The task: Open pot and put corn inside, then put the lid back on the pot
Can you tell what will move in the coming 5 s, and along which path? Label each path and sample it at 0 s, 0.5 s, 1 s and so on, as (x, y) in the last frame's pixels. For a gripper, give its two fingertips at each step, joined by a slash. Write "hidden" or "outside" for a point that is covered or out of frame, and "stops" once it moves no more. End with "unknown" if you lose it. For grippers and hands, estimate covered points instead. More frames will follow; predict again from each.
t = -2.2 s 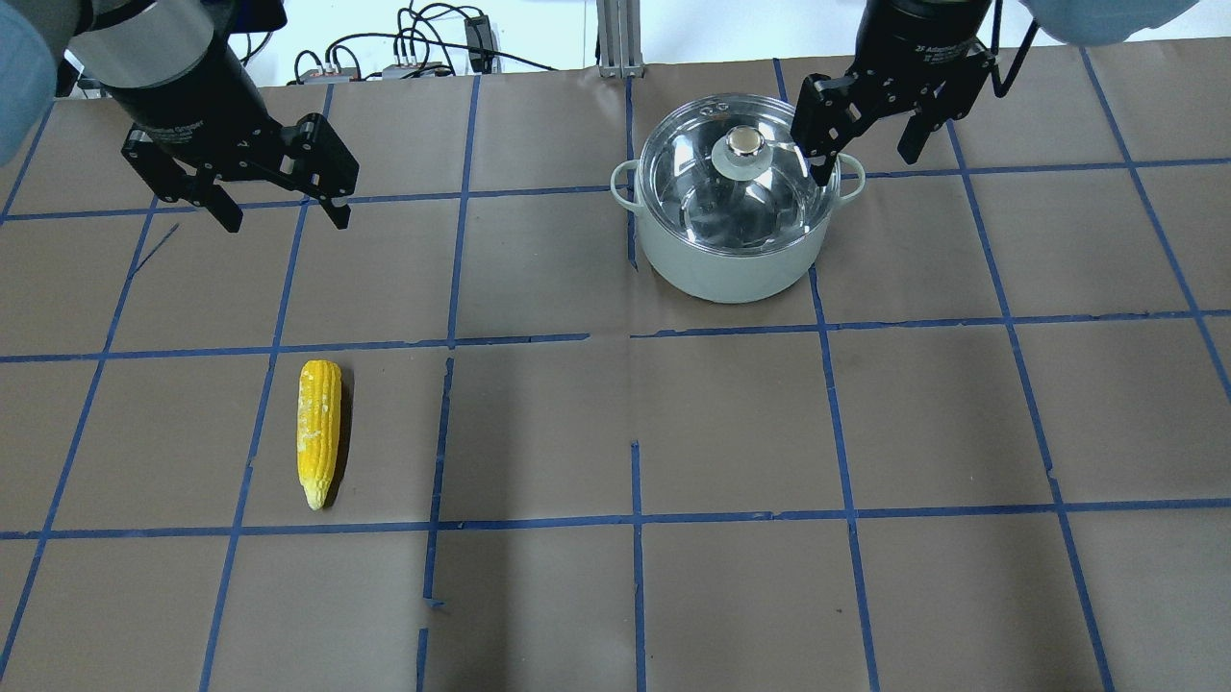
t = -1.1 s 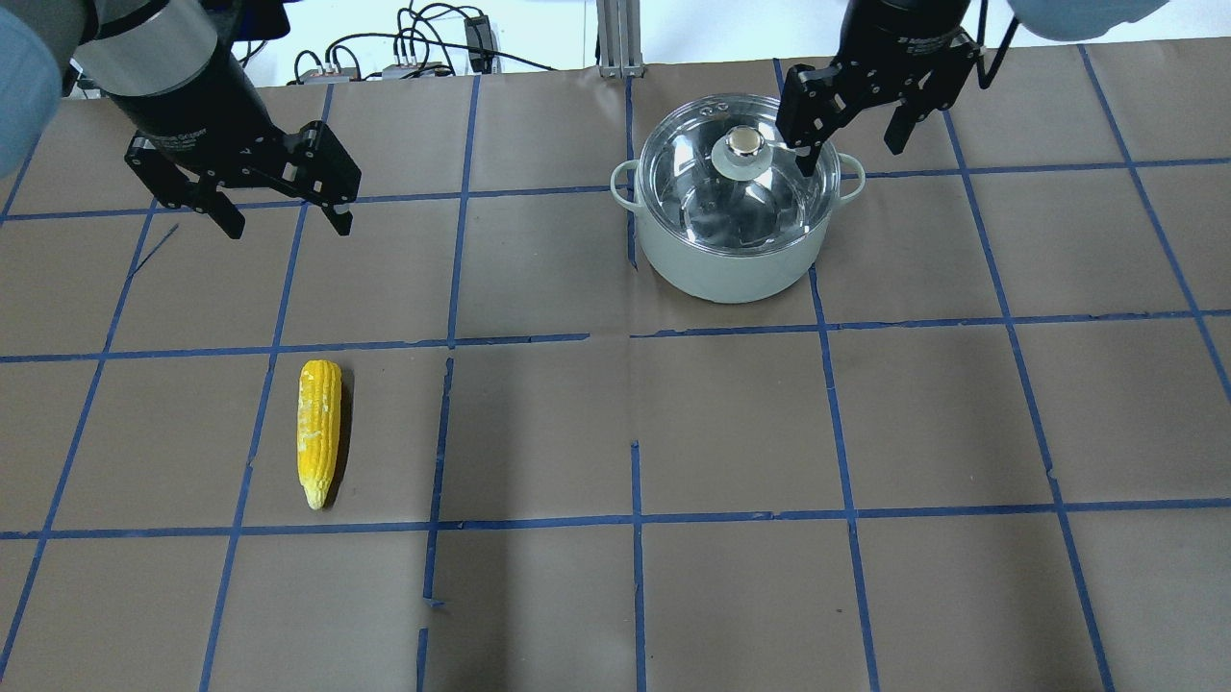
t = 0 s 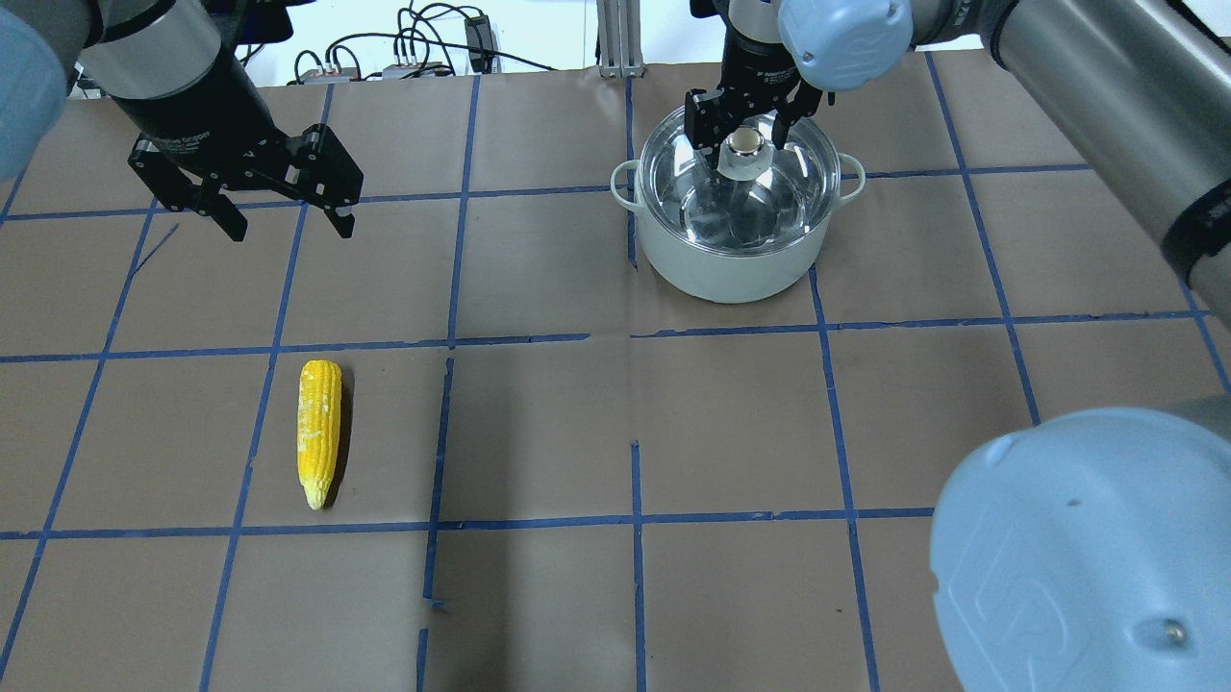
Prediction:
glass pot lid: (739, 171) (739, 171) (738, 171) (737, 172) (764, 147) (792, 153) (820, 160) (848, 167) (849, 167) (852, 185) (855, 205)
yellow corn cob: (319, 432) (319, 432) (319, 432) (319, 432) (319, 432) (319, 432) (319, 432) (319, 432) (319, 432) (320, 426) (366, 377)
robot's left gripper: (247, 233)/(346, 230) (246, 233)/(345, 230) (247, 234)/(346, 230) (250, 236)/(348, 232) (249, 236)/(347, 233) (233, 269)/(327, 269) (225, 312)/(306, 312) (250, 361)/(319, 361) (278, 401)/(340, 399) (303, 405)/(340, 403) (349, 351)/(370, 349)
robot's right gripper: (714, 164)/(774, 147) (713, 161)/(768, 145) (713, 152)/(764, 138) (723, 153)/(760, 143) (746, 118)/(787, 108) (817, 114)/(863, 103) (840, 128)/(888, 117) (832, 128)/(880, 117) (833, 126)/(881, 116) (835, 138)/(882, 128) (837, 180)/(884, 169)

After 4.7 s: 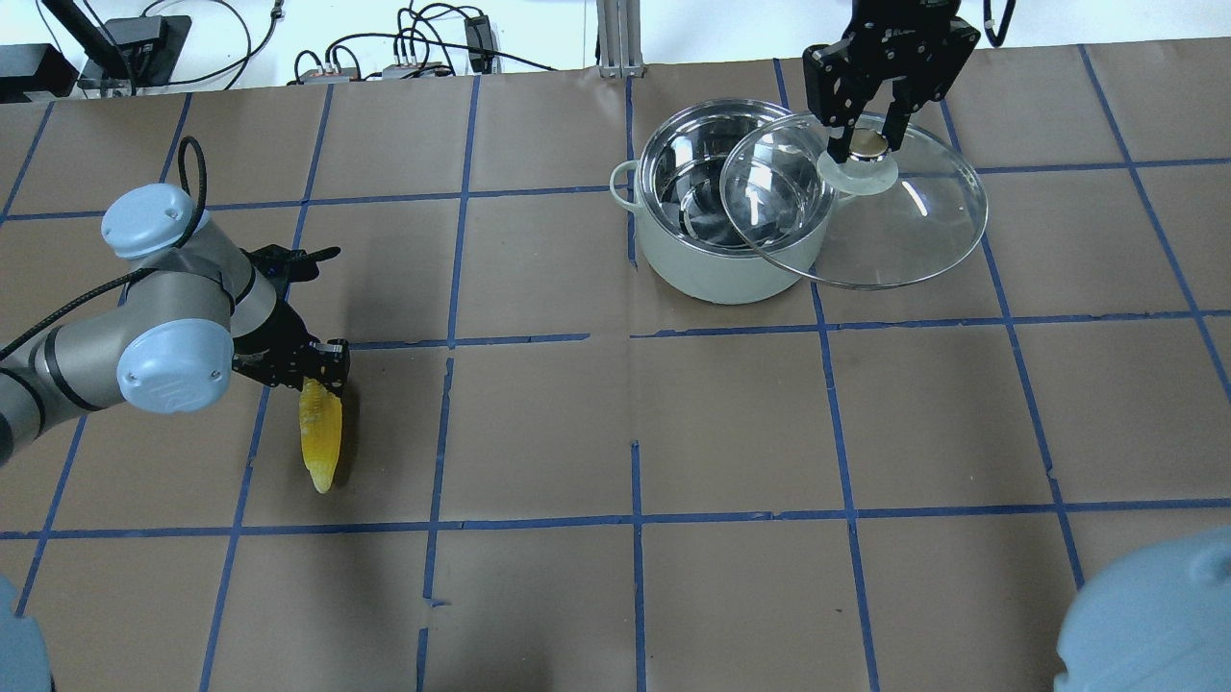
glass pot lid: (854, 198) (856, 211) (858, 223) (860, 221) (867, 224) (884, 236) (884, 231) (827, 184) (777, 165) (744, 158) (740, 165)
yellow corn cob: (321, 421) (404, 340) (488, 259) (592, 182) (674, 166) (722, 183) (738, 188) stops
robot's left gripper: (314, 392)/(340, 390) (382, 315)/(403, 314) (475, 227)/(496, 223) (582, 144)/(604, 140) (670, 123)/(692, 121) (668, 144)/(720, 142) (616, 140)/(688, 136) (515, 144)/(591, 139) (389, 196)/(472, 194) (319, 212)/(411, 215) (275, 220)/(371, 217)
robot's right gripper: (837, 159)/(884, 149) (838, 190)/(885, 179) (841, 188)/(888, 176) (843, 187)/(890, 174) (845, 189)/(892, 176) (866, 204)/(912, 190) (858, 189)/(905, 175) (811, 155)/(855, 142) (754, 132)/(794, 119) (728, 134)/(764, 121) (725, 142)/(760, 130)

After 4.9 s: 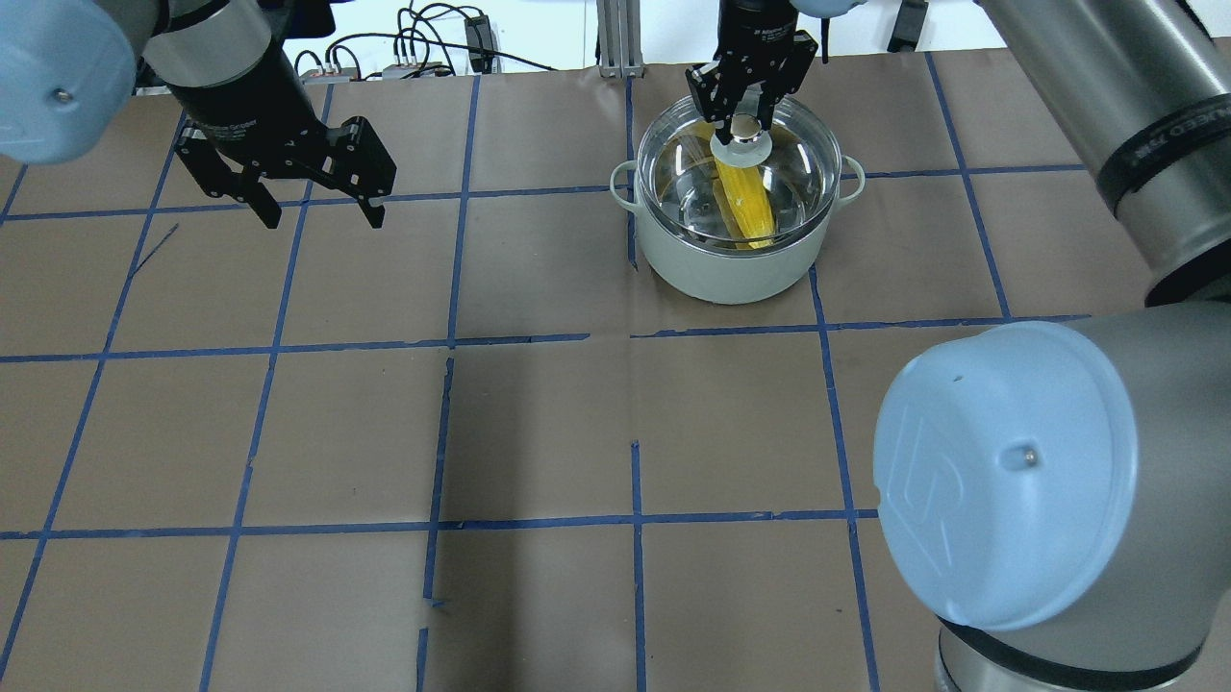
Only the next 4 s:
robot's left gripper: (282, 220)/(377, 219) (252, 219)/(351, 215) (235, 218)/(334, 216) (228, 225)/(328, 223) stops
robot's right gripper: (725, 141)/(761, 129) (724, 142)/(760, 130) (725, 142)/(761, 130) (726, 145)/(762, 133) (726, 145)/(762, 133) (725, 141)/(761, 129) (720, 137)/(765, 123) (738, 124)/(792, 106) (801, 155)/(871, 135)

